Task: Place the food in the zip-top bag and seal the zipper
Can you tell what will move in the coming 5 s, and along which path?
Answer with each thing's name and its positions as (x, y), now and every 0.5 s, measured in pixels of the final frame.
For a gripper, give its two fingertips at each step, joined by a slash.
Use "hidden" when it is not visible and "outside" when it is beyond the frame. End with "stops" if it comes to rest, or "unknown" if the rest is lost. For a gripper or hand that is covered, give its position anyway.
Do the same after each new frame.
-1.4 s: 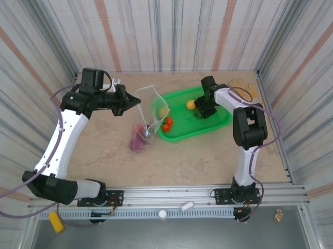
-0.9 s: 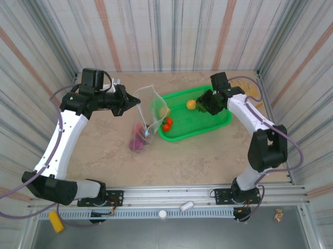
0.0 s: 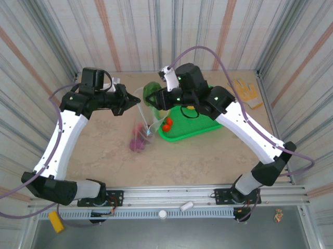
green toy vegetable: (152, 93) (148, 105) (144, 116) (143, 120) (141, 118) (141, 118) (141, 119) (142, 119) (143, 120) (143, 121) (141, 123)
orange toy fruit: (191, 104) hidden hidden (191, 104) (191, 104) (191, 104) (191, 105) (191, 105) (191, 106) (174, 88) (149, 84)
red toy fruit: (138, 130) (137, 131) (136, 133) (138, 135) (138, 134) (137, 133) (137, 134) stops
robot's left gripper: (139, 101)/(139, 101) (139, 99)/(139, 99) (139, 98)/(139, 98) (139, 101)/(139, 101) (135, 99)/(135, 99) (134, 99)/(134, 99) (134, 100)/(134, 100) (134, 100)/(134, 100) (134, 100)/(134, 100) (134, 101)/(134, 101) (133, 104)/(133, 104)
robot's right gripper: (148, 99)/(158, 95) (147, 105)/(158, 101) (146, 106)/(161, 99) (147, 97)/(161, 91) (182, 87)/(195, 88) (192, 98)/(203, 100) (187, 100)/(198, 101) (185, 104)/(196, 105) (187, 104)/(195, 105) (181, 87)/(189, 87) (146, 87)/(154, 84)

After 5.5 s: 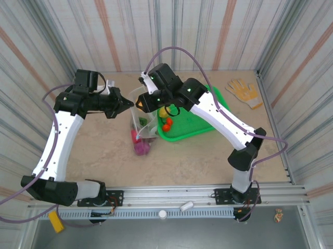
green toy vegetable: (141, 123) (138, 125) (134, 123) (139, 119) (141, 119) (141, 120) (141, 120) (141, 120) (138, 128) (139, 122) (141, 124)
orange toy fruit: (142, 103) (144, 115) (141, 116) (146, 117) (148, 119) stops
robot's left gripper: (133, 105)/(133, 105) (132, 103)/(132, 103) (129, 99)/(129, 99) (133, 95)/(133, 95) (134, 103)/(134, 103) (134, 104)/(134, 104) (133, 109)/(134, 107) (135, 110)/(135, 110) (132, 102)/(132, 102) (133, 101)/(133, 101) (135, 105)/(135, 105)
robot's right gripper: (138, 106)/(147, 102) (136, 109)/(148, 103) (139, 105)/(151, 100) (146, 97)/(158, 93) (155, 99)/(164, 95) (151, 101)/(158, 98) (152, 101)/(152, 101) (152, 101)/(152, 101) (155, 94)/(160, 93) (168, 84)/(179, 82) (194, 95)/(208, 96)

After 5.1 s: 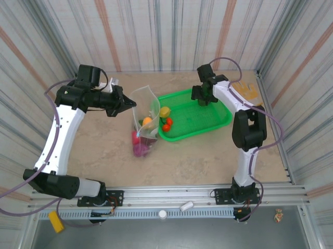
clear zip-top bag: (145, 119) (145, 119) (146, 119) (145, 120) (145, 122) (146, 122) (146, 122) (144, 121) (137, 113) (138, 114) (143, 117)
green toy vegetable: (141, 125) (141, 125) (142, 125) (142, 125) (142, 125) (142, 126) (143, 126) (138, 132) (129, 123) (129, 122) (133, 125)
orange toy fruit: (147, 122) (147, 122) (148, 122) (148, 123) (148, 124) (149, 124) (149, 124) (146, 126) (139, 114) (140, 114) (144, 117)
dark green avocado: (203, 101) (203, 101) (202, 100) (192, 95) (159, 94) (151, 104) (150, 124) (141, 134) (132, 126) (132, 125) (135, 127)
purple toy onion: (140, 150) (140, 150) (140, 150) (140, 150) (140, 150) (140, 150) (140, 151) (146, 153) (138, 144) stops
red toy fruit: (136, 137) (136, 137) (136, 137) (136, 138) (136, 138) (136, 139) (135, 139) (137, 144) (129, 135) (128, 133) (131, 134)
robot's left gripper: (135, 105)/(135, 105) (135, 104)/(135, 104) (136, 103)/(136, 103) (135, 105)/(135, 105) (135, 109)/(135, 108) (136, 108)/(136, 108) (138, 112)/(138, 111) (132, 104)/(132, 104) (126, 96)/(126, 96) (136, 105)/(136, 105) (140, 104)/(140, 104)
robot's right gripper: (195, 97)/(210, 98) (196, 96)/(211, 97) (198, 99)/(209, 100) (191, 88)/(202, 88) (154, 88)/(165, 84) (145, 108)/(155, 100) (144, 110)/(158, 100) (178, 88)/(195, 84) (174, 102)/(188, 100) (169, 115)/(181, 113) (167, 124)/(178, 122)

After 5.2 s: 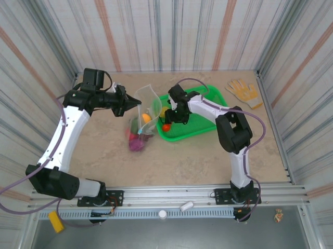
red tomatoes on vine: (167, 125) (172, 115) (178, 105) (180, 94) (155, 98) (150, 118) (150, 122) stops
purple toy onion: (136, 145) (136, 145) (136, 145) (136, 145) (137, 145) (138, 145) (139, 146) (140, 146) (141, 147) stops
robot's right gripper: (166, 123)/(176, 122) (167, 120)/(172, 119) (175, 113)/(179, 113) (183, 88)/(187, 88) (152, 90)/(157, 89) (144, 102)/(155, 99) (149, 98)/(160, 95) (171, 82)/(182, 83) (171, 105)/(180, 111) (169, 106)/(176, 114) (167, 107)/(173, 115)

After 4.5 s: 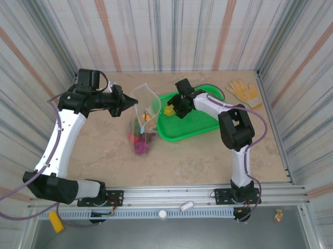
yellow toy lemon: (170, 110) (170, 110) (170, 110) (170, 110) (170, 110) (172, 109) (176, 109) (179, 108) (161, 97) (145, 93) (141, 112)
robot's right gripper: (169, 105)/(176, 114) (167, 107)/(173, 114) (169, 107)/(173, 112) (163, 100)/(172, 107) (166, 109)/(176, 115) (169, 110)/(179, 115) (175, 108)/(184, 111) (176, 107)/(182, 108) (173, 85)/(179, 86) (141, 95)/(147, 93) (138, 110)/(144, 107)

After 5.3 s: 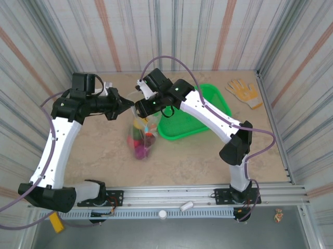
clear zip-top bag: (143, 123) (143, 123) (142, 123) (143, 124) (143, 124) (144, 125) (147, 126) (150, 127) (153, 129) (161, 126) (160, 130)
orange toy fruit: (145, 122) (145, 122) (144, 123) (144, 123) (145, 124) (145, 124) (152, 127) (161, 131) (169, 135) (174, 130) (173, 130)
dark green avocado: (138, 134) (137, 135) (137, 136) (137, 137) (138, 138) (139, 139) (140, 139) (142, 138) (144, 137) (149, 130) (148, 132)
red tomatoes on vine: (150, 129) (150, 129) (149, 129) (150, 128) (150, 128) (151, 127) (154, 128) (157, 130) (161, 132) (162, 126) (159, 130)
yellow toy lemon: (138, 123) (135, 124) (133, 125) (132, 127) (131, 128) (131, 129) hidden hidden hidden hidden hidden
green plastic basket: (191, 112) (191, 112) (191, 112) (190, 107) (188, 101) (187, 96) stops
purple toy onion: (142, 153) (142, 153) (142, 153) (142, 153) (142, 153) (142, 153) (141, 153) (140, 153) (138, 154) (143, 142) (143, 145)
robot's left gripper: (133, 104)/(133, 104) (133, 105)/(133, 105) (131, 106)/(131, 106) (129, 107)/(129, 106) (131, 109)/(132, 108) (131, 115)/(133, 113) (131, 114)/(139, 112) (108, 104)/(125, 105) (110, 97)/(126, 101) (130, 105)/(142, 111) (139, 112)/(145, 118)
robot's right gripper: (135, 114)/(146, 109) (137, 111)/(148, 106) (164, 92)/(174, 89) (191, 133)/(194, 133) (175, 121)/(180, 120) (166, 107)/(173, 98) (158, 135)/(156, 123) (144, 123)/(144, 123) (145, 101)/(145, 101) (152, 106)/(152, 106) (151, 116)/(151, 116)

